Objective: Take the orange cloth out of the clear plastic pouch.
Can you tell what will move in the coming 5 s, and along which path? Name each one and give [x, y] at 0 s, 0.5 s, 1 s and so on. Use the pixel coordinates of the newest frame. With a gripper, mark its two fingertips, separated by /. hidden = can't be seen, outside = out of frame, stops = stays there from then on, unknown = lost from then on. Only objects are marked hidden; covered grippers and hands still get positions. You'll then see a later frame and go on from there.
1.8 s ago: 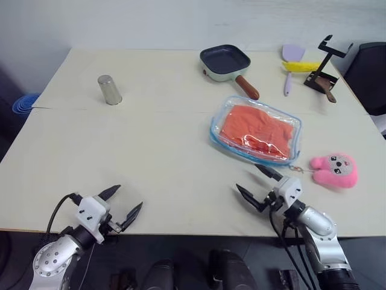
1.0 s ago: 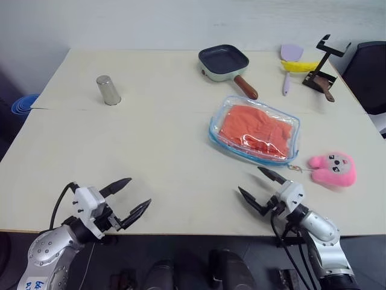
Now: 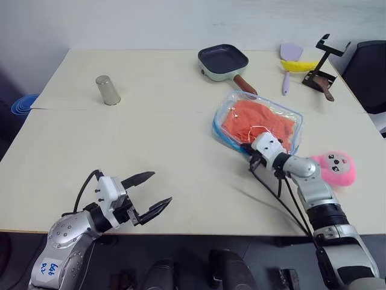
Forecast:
clear plastic pouch with blue trim: [258, 126] [257, 125] [260, 123] [213, 144] [210, 138] [213, 139] [216, 139] [216, 142] [213, 140] [212, 141] [210, 137]
orange cloth: [258, 126] [257, 125] [259, 124] [215, 144] [212, 138] [215, 139] [217, 139] [217, 142] [214, 141] [212, 141] [210, 138]
pink plush keychain: [334, 169] [333, 168] [334, 169] [309, 165] [303, 165] [308, 169] [296, 171] [245, 187] [217, 186] [217, 186] [221, 186]
left gripper: [155, 173]/[173, 197] [156, 171]/[173, 196] [156, 169]/[173, 194] [154, 172]/[171, 195] [153, 172]/[171, 196] [161, 170]/[177, 196] [163, 170]/[179, 195] [159, 173]/[176, 198] [160, 173]/[176, 197] [175, 173]/[188, 199] [210, 172]/[222, 194]
right gripper: [252, 137]/[240, 145] [248, 135]/[236, 149] [245, 141]/[242, 146] [213, 169]/[213, 172] [205, 156]/[203, 165] [295, 160]/[284, 171] [307, 166]/[302, 171] [252, 182]/[249, 186] [227, 173]/[224, 194] [267, 150]/[265, 178] [242, 154]/[244, 167]

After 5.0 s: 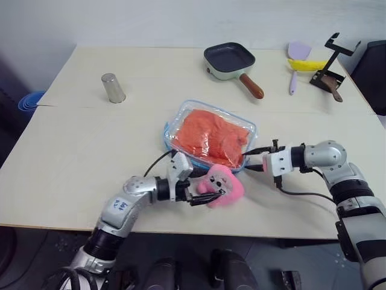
clear plastic pouch with blue trim: [210, 137] [210, 136] [215, 136] [219, 139] [221, 141] [223, 142] [225, 141] [227, 141] [227, 141] [226, 142] [226, 147]
orange cloth: [210, 138] [210, 137] [216, 137] [220, 139] [221, 141] [223, 142] [226, 141] [227, 141] [227, 141] [226, 142] [225, 147]
pink plush keychain: [221, 186] [219, 186] [190, 176] [156, 159] [149, 154] [153, 154] [155, 153] [156, 152] [159, 152] [160, 155] [157, 156]
left gripper: [210, 172]/[222, 194] [210, 177]/[215, 185] [181, 169]/[184, 172] [146, 154]/[149, 156] [141, 138]/[146, 154] [170, 145]/[171, 167] [185, 149]/[185, 160] [198, 149]/[193, 161] [198, 146]/[195, 157] [198, 147]/[197, 155] [200, 153]/[200, 157]
right gripper: [242, 154]/[244, 167] [243, 159]/[244, 164] [251, 160]/[252, 162] [258, 160]/[259, 165] [265, 170]/[264, 191] [259, 177]/[252, 209] [259, 182]/[250, 212] [259, 184]/[248, 213] [264, 178]/[248, 204] [258, 175]/[241, 201] [239, 165]/[223, 190]

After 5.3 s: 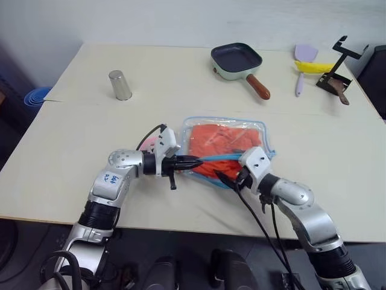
clear plastic pouch with blue trim: [226, 151] [224, 150] [222, 149] [221, 147] [221, 147] [220, 147] [216, 142] [216, 143] [216, 144] [217, 146] [219, 146]
orange cloth: [224, 151] [223, 150] [221, 149] [220, 147] [220, 147] [219, 147] [215, 143] [215, 143] [216, 144] [245, 148] [280, 152]
right gripper: [232, 150]/[213, 169] [223, 162]/[210, 176] [220, 163]/[208, 177] [216, 163]/[206, 177] [213, 156]/[196, 175] [213, 152]/[196, 171] [208, 150]/[192, 170] [207, 153]/[198, 165] [207, 157]/[204, 161] [242, 159]/[238, 164] [281, 160]/[276, 167]

